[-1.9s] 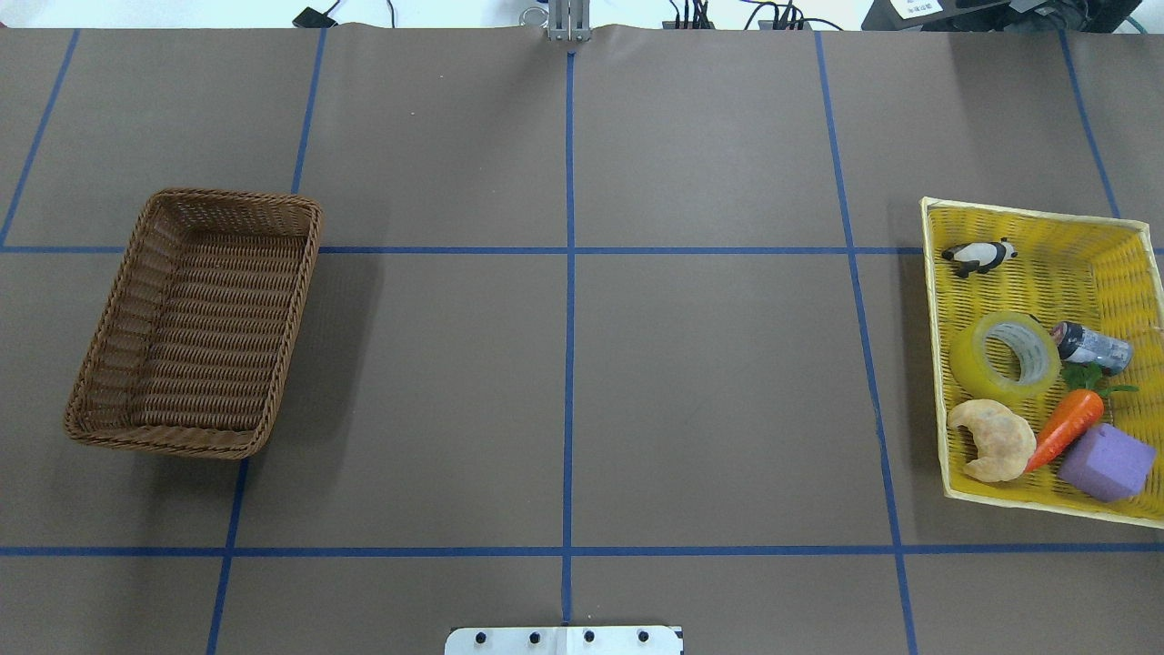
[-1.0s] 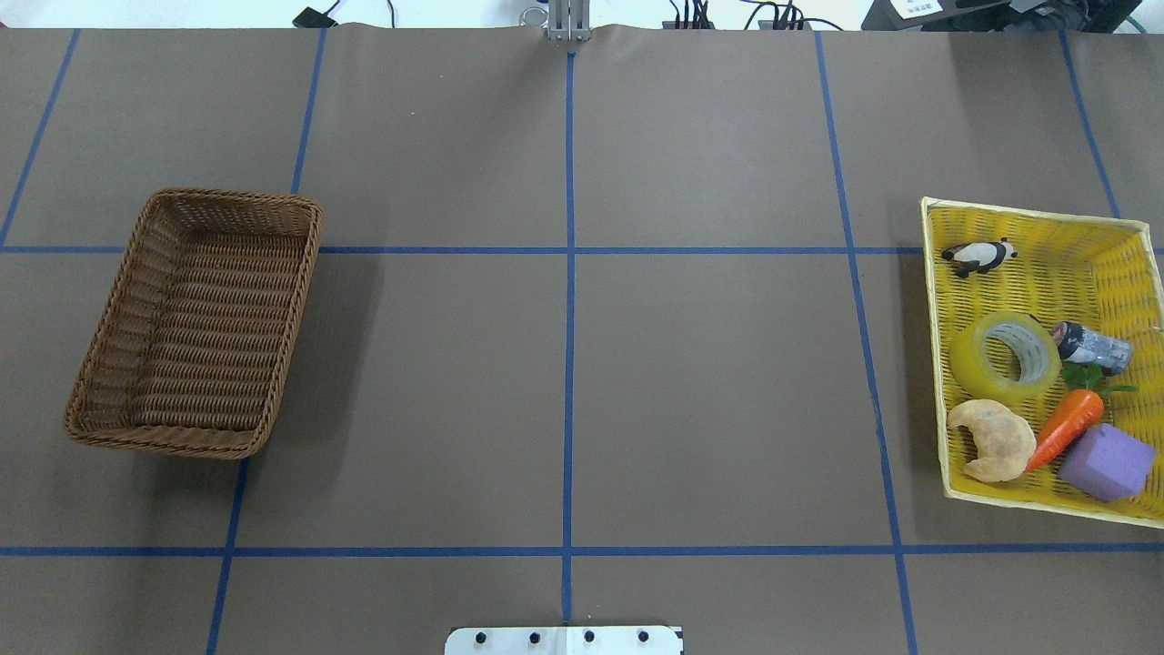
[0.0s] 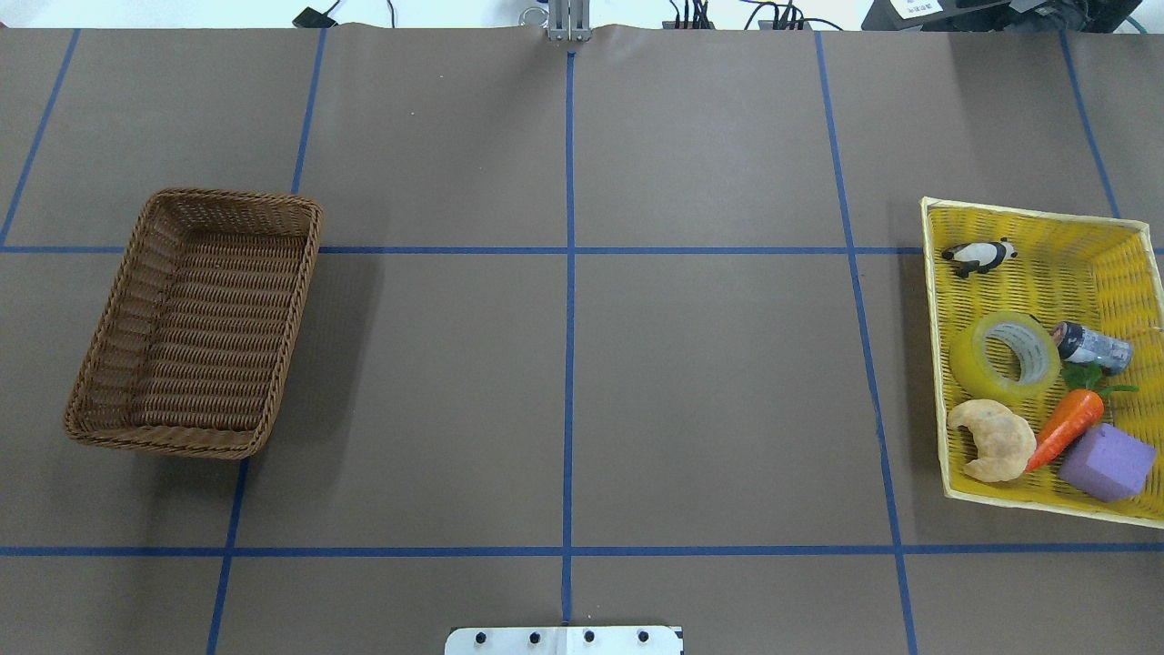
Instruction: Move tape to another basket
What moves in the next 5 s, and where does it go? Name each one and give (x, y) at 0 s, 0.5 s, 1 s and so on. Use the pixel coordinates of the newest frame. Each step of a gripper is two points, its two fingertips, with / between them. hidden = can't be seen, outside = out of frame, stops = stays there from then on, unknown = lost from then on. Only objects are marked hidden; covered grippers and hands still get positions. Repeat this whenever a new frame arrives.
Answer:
robot's right gripper: outside outside outside (1118, 223)/outside (1050, 273)/(1084, 233) (1019, 308)/(1048, 266) (1008, 327)/(1035, 284) (1005, 340)/(1031, 299) (1010, 348)/(1035, 308) (1013, 350)/(1034, 319) (1016, 341)/(1022, 331)

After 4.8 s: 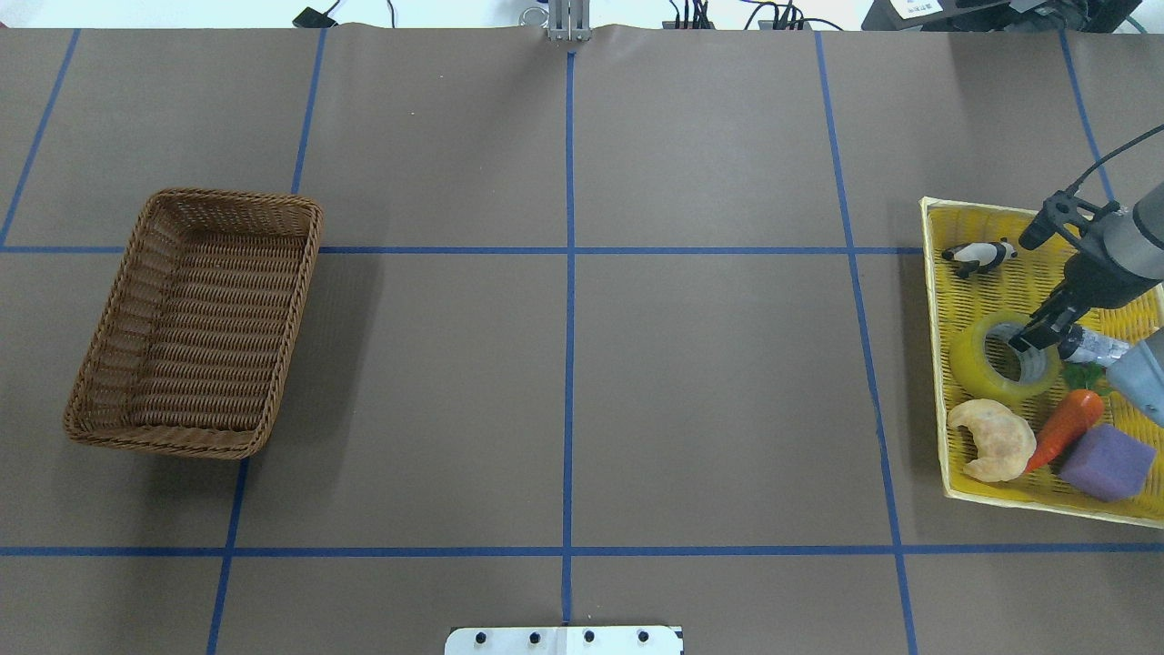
yellow tape roll: (1004, 357) (1006, 326) (1009, 295) (965, 243) (900, 180) (826, 197) (757, 217) (705, 226) (627, 238) (565, 266) (518, 290)
robot's left gripper: outside outside outside outside outside outside outside (57, 169)/(52, 128) (201, 178)/(184, 121) (361, 246)/(346, 190) (408, 272)/(391, 209)
robot's right gripper: (1015, 347)/(1028, 327) (1014, 335)/(1020, 325) (1029, 293)/(1035, 284) (991, 214)/(1001, 208) (925, 176)/(938, 172) (833, 201)/(845, 201) (775, 223)/(784, 226) (721, 237)/(729, 243) (638, 250)/(646, 257) (572, 278)/(581, 284) (540, 303)/(550, 307)

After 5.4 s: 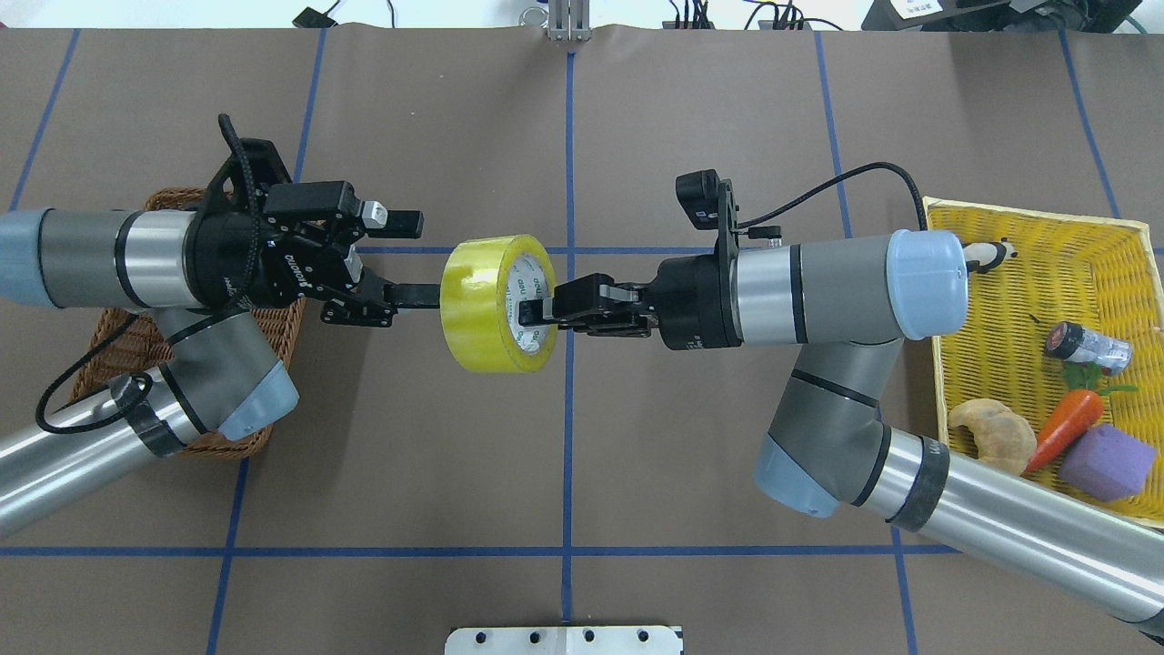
yellow tape roll: (498, 304) (489, 319) (484, 334) (482, 338) (483, 340) (485, 344) (477, 339) (475, 343) (475, 344) (427, 220) (365, 92)
robot's left gripper: (440, 292)/(422, 227) (461, 306)/(441, 239) (468, 309)/(451, 249) (480, 321)/(467, 272) (486, 326)/(478, 289) (488, 322)/(483, 300) (489, 322)/(485, 303) (489, 322)/(485, 307) (488, 321)/(484, 306) (465, 239)/(462, 222) (374, 53)/(375, 33)
robot's right gripper: (523, 314)/(533, 318) (512, 330)/(523, 334) (507, 347)/(518, 351) (506, 348)/(516, 352) (506, 348)/(517, 352) (497, 337)/(522, 348) (490, 320)/(531, 345) (513, 325)/(554, 350) (566, 309)/(605, 334) (660, 193)/(698, 224) (769, 70)/(815, 98)

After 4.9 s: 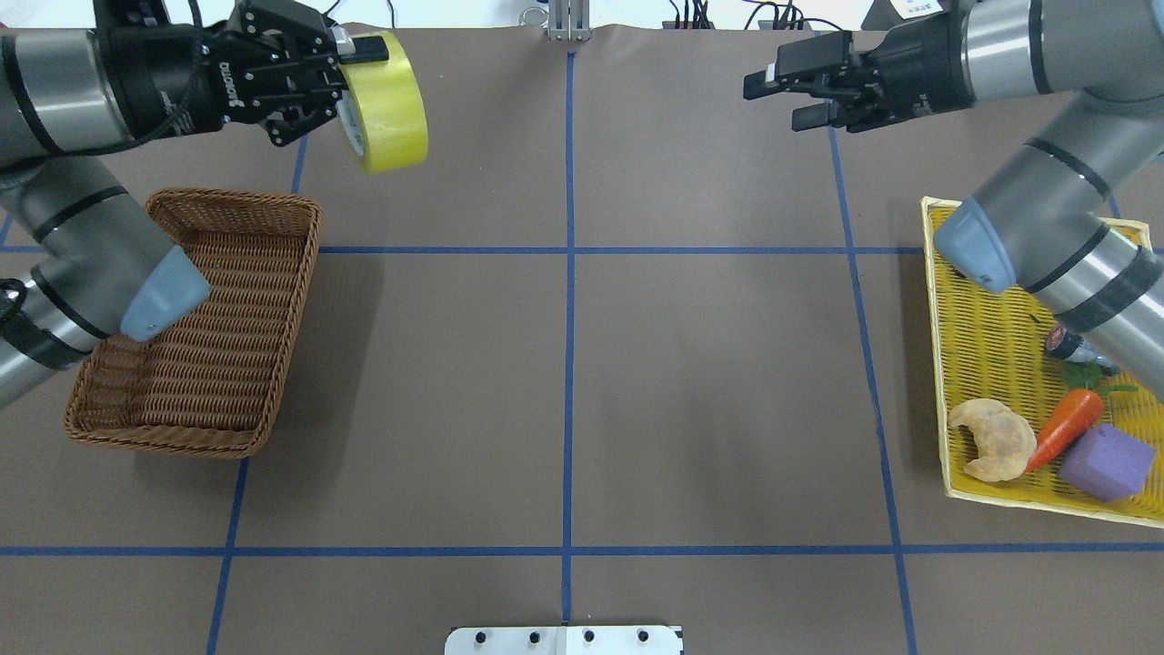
yellow tape roll: (382, 104) (271, 81) (159, 126) (114, 197) (168, 278) (188, 297) (193, 303) (199, 310) stops
robot's left gripper: (389, 73)/(389, 52) (271, 23)/(280, 7) (167, 88)/(182, 81) (143, 194)/(161, 191) (215, 280)/(233, 278) (225, 300)/(242, 299) (206, 311)/(248, 308) (115, 279)/(193, 277) outside outside outside
robot's right gripper: (748, 89)/(793, 119) outside/(936, 13) (991, 15)/(1067, 2) (1034, 119)/(1107, 92) (1061, 183)/(1131, 157) (1065, 201)/(1135, 180) (1077, 194)/(1149, 177) (1092, 190)/outside outside outside outside

